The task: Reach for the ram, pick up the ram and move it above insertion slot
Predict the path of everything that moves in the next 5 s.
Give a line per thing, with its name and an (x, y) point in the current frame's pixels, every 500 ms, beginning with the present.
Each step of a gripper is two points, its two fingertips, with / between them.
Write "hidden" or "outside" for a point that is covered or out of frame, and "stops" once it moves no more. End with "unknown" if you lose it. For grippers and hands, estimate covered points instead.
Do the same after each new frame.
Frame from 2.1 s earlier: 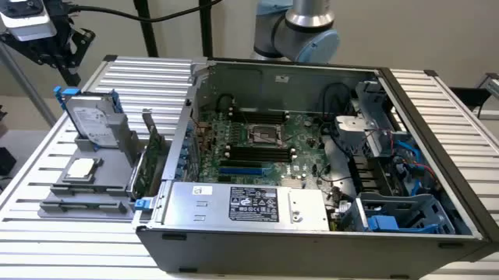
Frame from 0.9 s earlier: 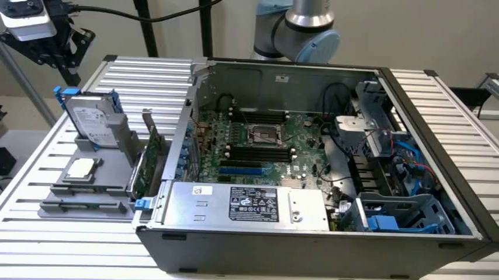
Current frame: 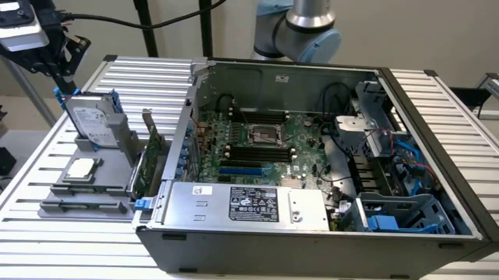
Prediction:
gripper: (71, 90)/(71, 90) (67, 101)/(66, 101) (63, 114)/(63, 114) (59, 127)/(58, 127) (54, 141)/(53, 141) (52, 146)/(51, 146) stops

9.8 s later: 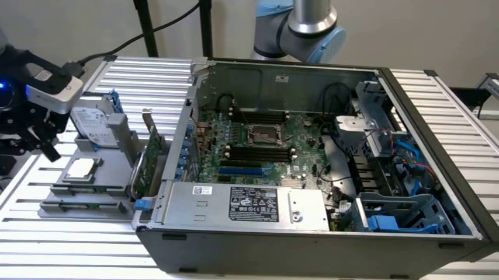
gripper: (54, 156)/(54, 156) (55, 157)/(54, 158) (55, 159)/(55, 159) (56, 160)/(56, 161) (57, 162)/(56, 162) (57, 163)/(57, 164) (58, 165)/(58, 165) (59, 166)/(59, 166) (59, 166)/(59, 167) (62, 161)/(56, 171) (64, 162)/(56, 175)

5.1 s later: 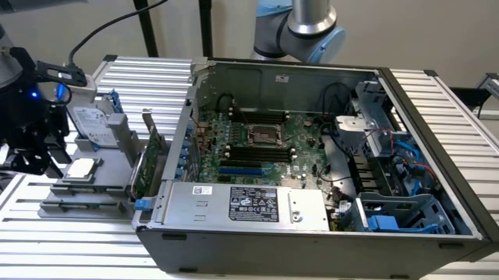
gripper: (65, 162)/(57, 175) (67, 166)/(60, 179) (69, 169)/(62, 182) (71, 173)/(64, 186) (72, 178)/(65, 192) (74, 183)/(67, 196) (76, 186)/(69, 199) (79, 189)/(72, 202) (81, 192)/(75, 205) (84, 194)/(78, 207) (86, 197)/(80, 210)

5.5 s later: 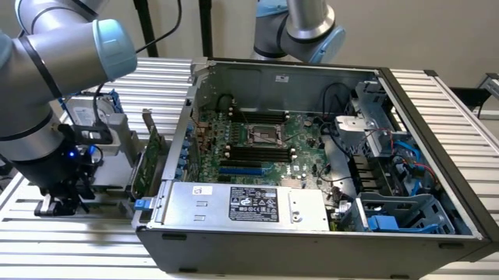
green RAM stick: (83, 207) (83, 207) (83, 207) (83, 207) (83, 207) (83, 206) (81, 204) (80, 202) (78, 199) (72, 194) (68, 187)
gripper: (88, 199)/(82, 212) (89, 201)/(84, 212) (88, 204)/(85, 209) (87, 206)/(86, 207) (87, 206)/(87, 207) (87, 205)/(87, 207) (87, 204)/(86, 206) (85, 202)/(84, 204) (82, 199)/(81, 201) (78, 194)/(77, 196) (73, 187)/(72, 189)

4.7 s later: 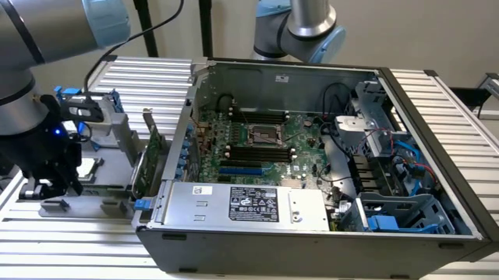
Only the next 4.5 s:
green RAM stick: (70, 191) (66, 184) (62, 176) (60, 168) (57, 159) (57, 150) (59, 141) (65, 134) (73, 129) (80, 125)
gripper: (76, 192)/(75, 193) (71, 184)/(70, 186) (68, 176)/(67, 178) (65, 168)/(64, 170) (64, 159)/(63, 161) (64, 149)/(63, 151) (69, 140)/(68, 142) (76, 133)/(75, 135) (86, 128)/(84, 130) (96, 124)/(95, 126)

